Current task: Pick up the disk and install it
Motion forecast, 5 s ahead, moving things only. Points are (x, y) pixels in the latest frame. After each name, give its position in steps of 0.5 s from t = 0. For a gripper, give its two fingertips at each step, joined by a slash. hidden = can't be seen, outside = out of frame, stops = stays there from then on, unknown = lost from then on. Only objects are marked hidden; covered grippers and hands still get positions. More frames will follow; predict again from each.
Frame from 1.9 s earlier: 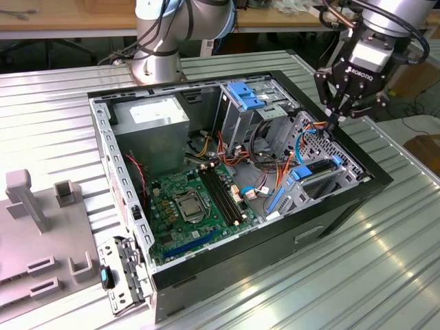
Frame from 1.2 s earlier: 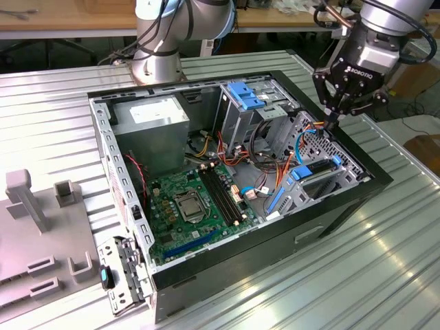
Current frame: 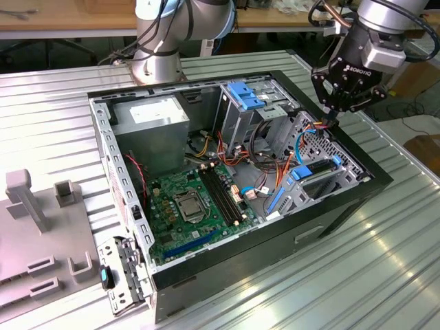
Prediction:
gripper: (329, 121)/(330, 121) (330, 120)/(330, 121) (329, 120)/(333, 121) (329, 120)/(334, 121) (330, 119)/(344, 119) stops

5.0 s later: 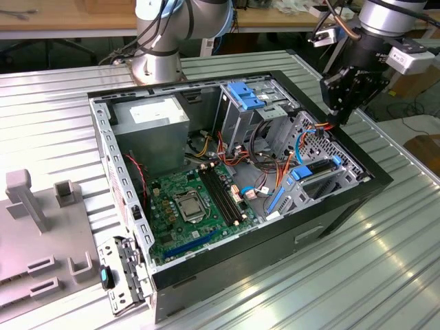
gripper: (334, 120)/(343, 119) (334, 120)/(342, 119) (336, 119)/(339, 119) (336, 119)/(339, 118) (337, 116)/(340, 116) (338, 115)/(341, 115) (338, 115)/(341, 115) (338, 116)/(341, 116) (334, 117)/(337, 117) (331, 118)/(334, 118) (330, 119)/(334, 119)

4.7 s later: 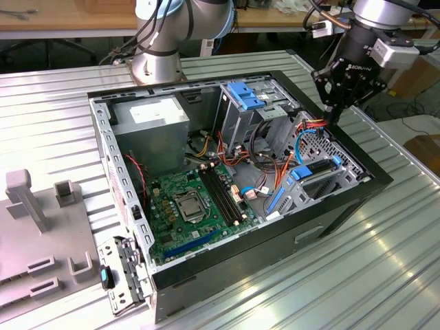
black power connector with colored wires: (329, 123) (328, 124) (328, 124) (328, 124) (327, 125) (326, 126) (326, 127) (327, 129) (328, 131) stops
gripper: (331, 118)/(334, 118) (330, 119)/(334, 119) (330, 119)/(333, 120) (329, 120)/(333, 120) (329, 121)/(332, 121) (328, 121)/(332, 122) (328, 122)/(332, 123) (330, 124)/(334, 126) (332, 127)/(336, 128) stops

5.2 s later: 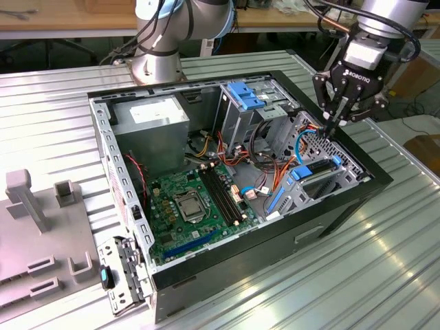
black power connector with colored wires: (326, 133) (329, 137) (331, 139) (330, 140) (327, 139) (324, 137) (325, 140) (326, 142) (327, 145) (327, 147) (325, 149)
gripper: (330, 129)/(334, 130) (332, 131)/(335, 133) (334, 135)/(338, 137) (333, 137)/(336, 138) (332, 137)/(335, 139) (327, 133)/(330, 135) (327, 134)/(330, 136) (327, 136)/(330, 138) (332, 141)/(335, 144) stops

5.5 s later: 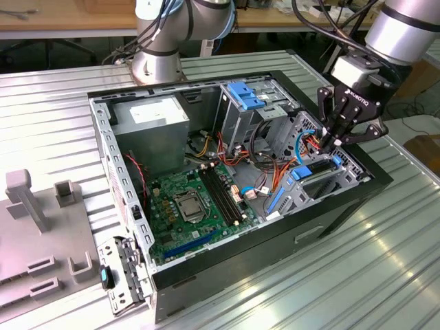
gripper: (328, 146)/(331, 148) (328, 147)/(331, 149) (328, 148)/(331, 150) (328, 148)/(331, 151) (329, 151)/(331, 154) (329, 152)/(332, 155) stops

